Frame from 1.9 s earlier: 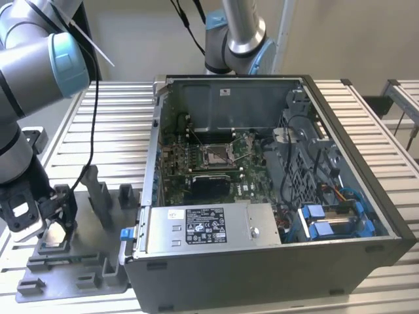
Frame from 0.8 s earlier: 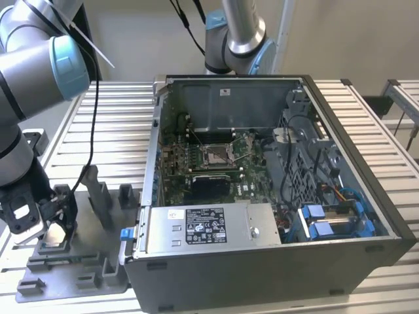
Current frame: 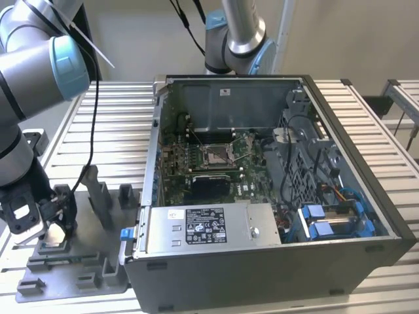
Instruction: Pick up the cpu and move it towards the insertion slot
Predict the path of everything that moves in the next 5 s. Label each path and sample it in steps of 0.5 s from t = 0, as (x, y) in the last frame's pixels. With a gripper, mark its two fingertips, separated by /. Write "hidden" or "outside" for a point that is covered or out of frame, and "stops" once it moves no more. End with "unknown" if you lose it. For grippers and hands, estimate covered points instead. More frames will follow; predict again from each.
cpu with beige grip block: (54, 235) (54, 235) (54, 235) (54, 235) (51, 231) (46, 224) (40, 216) (34, 209) (29, 201) (22, 192) (16, 181)
gripper: (62, 263)/(45, 268) (54, 266)/(54, 266) (54, 266)/(54, 266) (54, 266)/(54, 266) (52, 263)/(52, 263) (49, 259)/(49, 259) (45, 254)/(45, 254) (40, 248)/(40, 248) (36, 242)/(36, 242) (31, 236)/(31, 236) (25, 229)/(25, 229)

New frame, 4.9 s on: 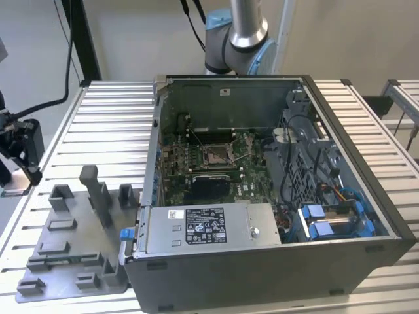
cpu with beige grip block: (17, 183) (11, 172) (6, 162) (4, 157) (2, 151) (3, 146) (16, 145) (29, 144) (43, 144) (56, 143) (70, 143)
gripper: (27, 230)/(27, 230) (21, 223)/(21, 223) (14, 215)/(14, 215) (9, 208)/(9, 208) (8, 206)/(8, 206) (16, 204)/(16, 204) (37, 199)/(37, 199) (57, 195)/(57, 195) (77, 190)/(77, 190) (96, 186)/(96, 186) (114, 182)/(114, 182)

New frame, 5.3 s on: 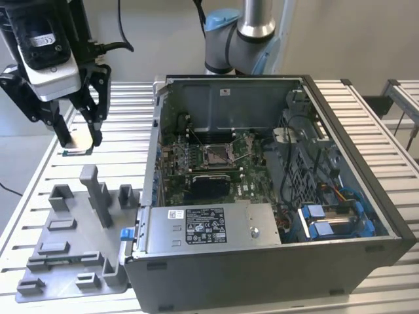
cpu with beige grip block: (79, 143) (95, 142) (109, 141) (122, 140) (135, 140) (148, 139) (161, 139) (171, 139) (181, 138) (191, 138) (199, 138)
gripper: (124, 179)/(124, 179) (141, 176)/(141, 176) (157, 172)/(157, 172) (172, 169)/(172, 169) (187, 165)/(187, 165) (201, 162)/(201, 162) (214, 159)/(214, 159) (225, 157)/(225, 157) (235, 155)/(235, 155) (244, 153)/(244, 153) (251, 152)/(251, 152)

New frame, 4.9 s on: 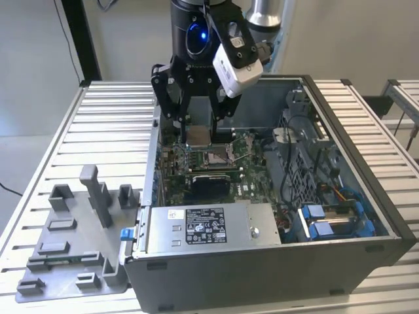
cpu with beige grip block: (198, 138) (203, 138) (208, 138) (214, 138) (222, 137) (230, 137) (231, 137) (231, 137) (232, 137) (234, 136) (237, 136)
gripper: (250, 152)/(250, 152) (255, 151)/(255, 151) (258, 150)/(258, 150) (263, 149)/(263, 149) (271, 147)/(271, 147) (276, 145)/(276, 145) (278, 145)/(278, 145) (278, 145)/(278, 145) (278, 145)/(278, 145) (280, 145)/(280, 145) (284, 144)/(284, 144)

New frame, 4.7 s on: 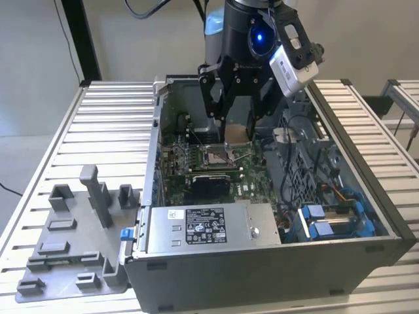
cpu with beige grip block: (236, 136) (238, 136) (239, 136) (238, 135) (238, 131) (238, 128) (238, 124) (238, 121) (238, 118) (238, 114) (238, 111)
gripper: (282, 144)/(282, 144) (284, 144)/(284, 144) (284, 143)/(284, 143) (283, 143)/(283, 143) (283, 141)/(283, 141) (281, 138)/(281, 138) (279, 134)/(279, 134) (277, 130)/(277, 130) (274, 126)/(274, 126) (272, 122)/(272, 122) (270, 119)/(270, 119)

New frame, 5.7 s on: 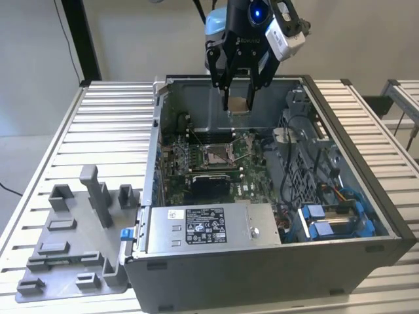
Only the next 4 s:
cpu with beige grip block: (238, 107) (238, 104) (238, 101) (236, 98) (234, 96) (232, 93) (230, 90) (228, 88) (227, 86)
gripper: (268, 115)/(268, 115) (267, 112)/(267, 112) (265, 109)/(265, 109) (262, 105)/(262, 105) (258, 103)/(258, 103) (253, 101)/(253, 101) (250, 98)/(250, 98) (246, 96)/(246, 96) (242, 94)/(242, 94)

